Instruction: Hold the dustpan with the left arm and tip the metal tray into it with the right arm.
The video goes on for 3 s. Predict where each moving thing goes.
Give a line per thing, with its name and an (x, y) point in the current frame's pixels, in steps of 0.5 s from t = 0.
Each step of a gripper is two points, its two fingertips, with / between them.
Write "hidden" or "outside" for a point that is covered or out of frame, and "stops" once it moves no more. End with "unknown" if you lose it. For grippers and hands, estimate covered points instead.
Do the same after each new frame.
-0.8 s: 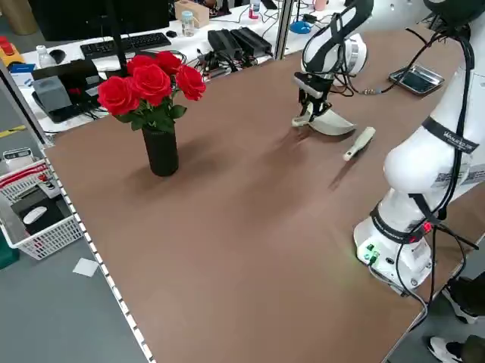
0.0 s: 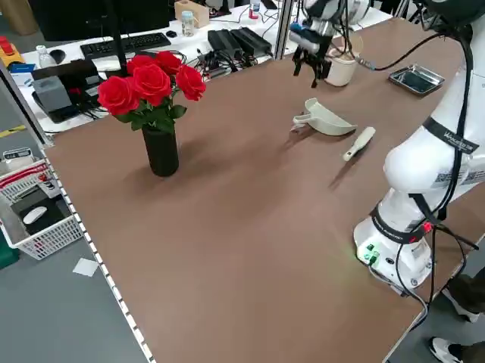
robot's left gripper: (296, 77)/(313, 88) (287, 49)/(302, 60) (277, 36)/(288, 47) (281, 28)/(278, 37) (307, 6)/(289, 12) (308, 3)/(287, 7) (307, 4)/(286, 9)

